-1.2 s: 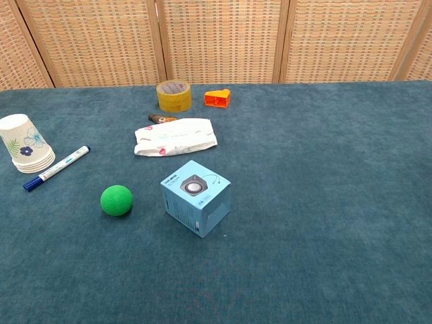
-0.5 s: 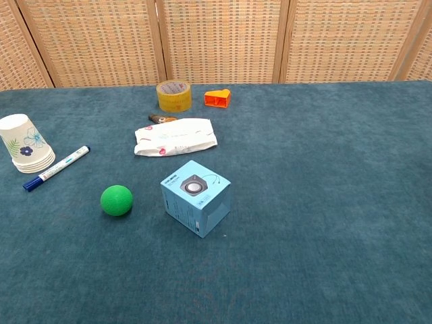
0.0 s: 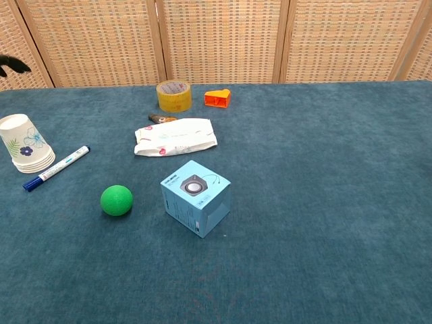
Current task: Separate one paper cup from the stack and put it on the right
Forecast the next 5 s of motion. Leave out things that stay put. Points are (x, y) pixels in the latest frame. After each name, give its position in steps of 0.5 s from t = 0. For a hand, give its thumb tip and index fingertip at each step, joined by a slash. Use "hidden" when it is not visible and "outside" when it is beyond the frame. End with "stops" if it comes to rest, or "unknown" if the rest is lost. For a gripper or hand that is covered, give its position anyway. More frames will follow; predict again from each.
single floral paper cup: (26, 140) (26, 140) (24, 139) (18, 128) (27, 83) (100, 56) (204, 69) (244, 76) (251, 86) stops
stack of floral paper cups: (28, 145) (28, 145) (26, 144) (21, 133) (35, 87) (112, 59) (214, 69) (254, 76) (262, 87) (263, 84) (265, 83)
left robot hand: (0, 122)/(30, 71) (2, 147)/(32, 109) (11, 144)/(30, 116) (5, 131)/(15, 107) (12, 83)/(14, 60) (84, 54)/(78, 45) (187, 64)/(179, 75) (231, 69)/(221, 80) (240, 79)/(229, 89) (241, 87)/(229, 90) (243, 86)/(231, 90)
right robot hand: outside outside outside outside outside outside outside (352, 73)/(323, 32) (296, 86)/(273, 54) (284, 76)/(260, 55) (286, 74)/(270, 61)

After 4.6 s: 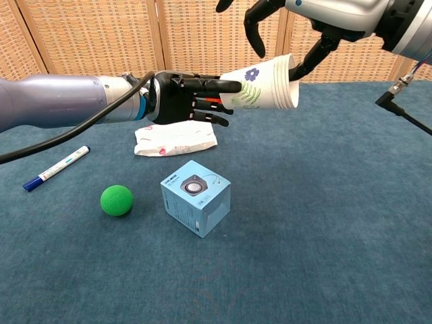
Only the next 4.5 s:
single floral paper cup: (251, 85) (253, 84) (254, 84) (221, 79) (147, 84) (58, 107) (22, 133) (21, 143) stops
stack of floral paper cups: (263, 84) (265, 83) (267, 82) (307, 73) (345, 91) (347, 121) (339, 151) (343, 172) (347, 178) (347, 178)
left robot hand: (242, 87)/(230, 90) (243, 85)/(231, 90) (244, 85)/(232, 90) (209, 80)/(199, 79) (133, 84)/(133, 70) (45, 106)/(57, 85) (5, 122)/(31, 88) outside outside outside
right robot hand: (283, 77)/(263, 57) (286, 74)/(272, 62) (290, 71)/(278, 62) (336, 62)/(326, 52) (376, 80)/(367, 72) (374, 113)/(366, 106) (361, 136)/(328, 106) (395, 131)/(354, 53) outside outside

